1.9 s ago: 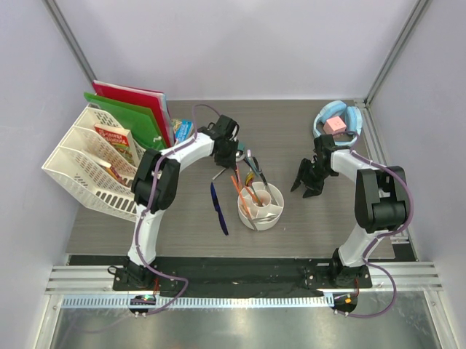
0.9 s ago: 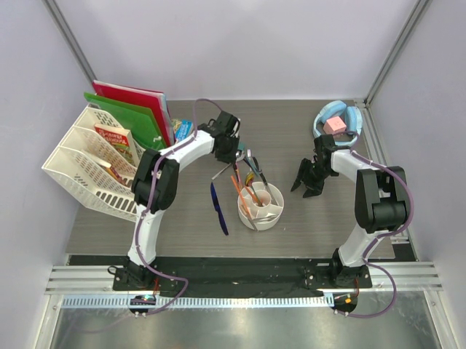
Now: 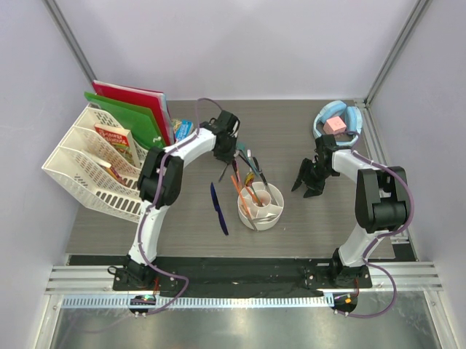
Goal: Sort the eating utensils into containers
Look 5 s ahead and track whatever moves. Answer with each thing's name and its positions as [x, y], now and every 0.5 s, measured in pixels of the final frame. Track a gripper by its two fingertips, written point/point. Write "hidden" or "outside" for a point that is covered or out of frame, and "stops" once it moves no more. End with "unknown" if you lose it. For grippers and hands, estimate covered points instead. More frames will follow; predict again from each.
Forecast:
silver spoon: [229, 164] [224, 176] [223, 151] [238, 158] [253, 165] [260, 166] [262, 171] [266, 178] [265, 187] [270, 190] [270, 190]
robot's left gripper: [230, 163]/[231, 163] [226, 174]/[226, 174] [226, 149]/[226, 149] [243, 143]/[243, 143] [258, 164]/[258, 164] [265, 162]/[265, 162] [264, 170]/[264, 170] [268, 179]/[268, 179] [265, 185]/[266, 186] [262, 187]/[267, 190] [225, 135]/[241, 141]

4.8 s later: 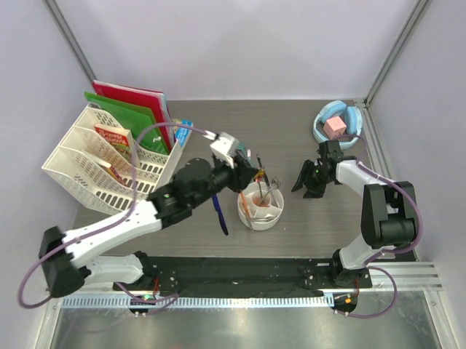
purple spoon: hidden hidden [239, 153] [239, 153] [239, 153] [240, 153] [239, 153] [236, 160] [232, 162] [225, 148] [217, 156]
robot's left gripper: [251, 165]/[258, 169] [220, 121]/[235, 123] [226, 127]/[239, 127] [222, 142]/[234, 141] [221, 146]/[233, 146] [222, 142]/[234, 141] [233, 139]/[233, 139] [232, 142]/[232, 142] [223, 147]/[223, 147] [214, 138]/[214, 138] [205, 124]/[205, 124]

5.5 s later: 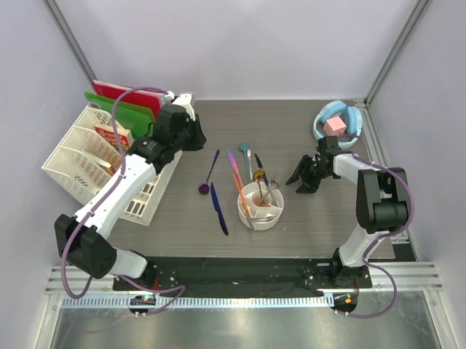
purple spoon: [209, 174] [210, 177] [210, 177] [210, 179] [210, 188] [211, 185] [206, 183] [200, 183] [197, 178] [195, 171] [222, 155]
robot's left gripper: [202, 139]/[206, 139] [210, 163]/[217, 163] [208, 175]/[215, 175] [213, 176]/[213, 176] [211, 190]/[211, 190] [214, 182]/[214, 182] [215, 183]/[215, 183] [205, 181]/[205, 181] [213, 164]/[213, 164] [198, 169]/[198, 169] [223, 153]/[223, 153]
robot's right gripper: [287, 184]/[296, 191] [287, 184]/[296, 191] [286, 184]/[295, 191] [285, 184]/[295, 191] [285, 184]/[294, 191] [285, 183]/[294, 191] [286, 183]/[295, 190] [286, 182]/[295, 189] [285, 181]/[294, 189] [287, 180]/[297, 187] [289, 168]/[298, 176]

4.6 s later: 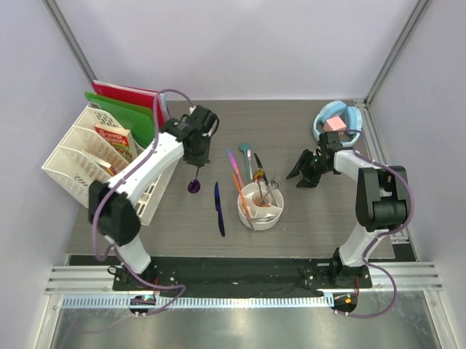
silver spoon: [270, 190] [270, 190] [270, 190] [271, 196] [270, 199] stops
purple spoon: [198, 169] [224, 154] [251, 139] [256, 171] [261, 176] stops
silver knife: [266, 180] [266, 180] [266, 180] [276, 184] [284, 197] [282, 211] stops
orange utensil: [242, 195] [242, 195] [242, 195] [247, 189] [261, 184] [274, 189] stops
gold spoon: [260, 185] [260, 185] [260, 185] [266, 185] [272, 190] [273, 196] stops
robot's left gripper: [201, 165]/[201, 165] [226, 149]/[226, 149] [255, 139]/[255, 139] [259, 179]/[259, 179] [259, 175]/[261, 177] [250, 167]/[253, 169] [237, 173]/[240, 175] [230, 177]/[233, 178] [215, 175]/[218, 176] [209, 172]/[213, 174] [206, 173]/[210, 174]
robot's right gripper: [288, 178]/[297, 185] [289, 168]/[298, 175] [291, 176]/[300, 184] [291, 160]/[301, 168] [285, 160]/[294, 169] [281, 164]/[290, 172] [272, 162]/[280, 171] [267, 168]/[275, 175] [273, 175]/[273, 175] [290, 181]/[290, 181] [285, 142]/[293, 144]

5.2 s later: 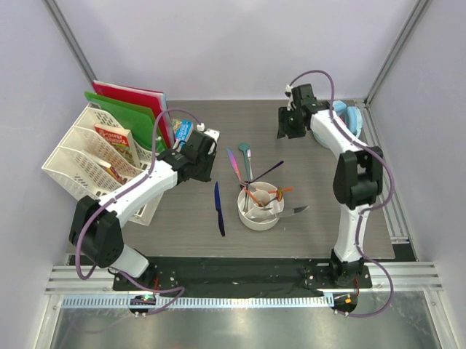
purple spoon: [262, 174] [262, 174] [262, 174] [262, 174] [262, 175] [267, 181] [269, 183] [269, 183] [269, 182] [269, 182] [279, 184]
robot's left gripper: [205, 174]/[208, 175] [202, 175]/[205, 176] [199, 181]/[203, 182] [197, 182]/[201, 183] [194, 184]/[198, 185] [191, 182]/[195, 183] [189, 182]/[193, 182] stops
robot's right gripper: [279, 137]/[290, 137] [269, 155]/[280, 160] [264, 170]/[275, 176] [261, 174]/[272, 180] [260, 167]/[271, 173] [270, 185]/[270, 186] [284, 190]/[284, 190] [276, 175]/[286, 179] [271, 180]/[281, 185] [276, 181]/[276, 181] [286, 183]/[286, 183]

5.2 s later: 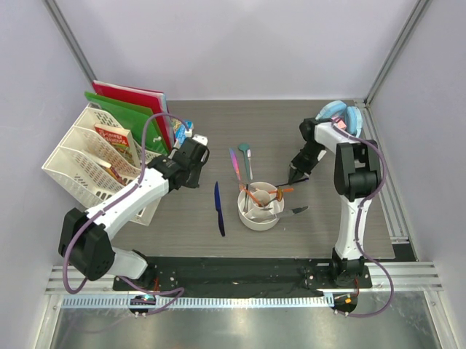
purple spoon: [285, 185] [306, 196] [306, 196] [307, 196] [307, 196] [307, 196] [304, 192] [300, 186] [296, 188] [293, 191] [292, 191]
robot's left gripper: [188, 180]/[192, 181] [188, 179]/[193, 180] [188, 179]/[193, 180] [191, 184]/[195, 185] [182, 195]/[187, 196] [182, 195]/[187, 196] [181, 194]/[186, 195] [179, 193]/[184, 194] [180, 190]/[185, 191] [181, 186]/[186, 187] [181, 182]/[186, 183]
robot's right gripper: [292, 184]/[292, 184] [315, 194]/[315, 194] [320, 174]/[331, 178] [320, 174]/[332, 173] [315, 193]/[327, 185] [309, 197]/[321, 186] [293, 195]/[303, 183] [290, 187]/[294, 183] stops

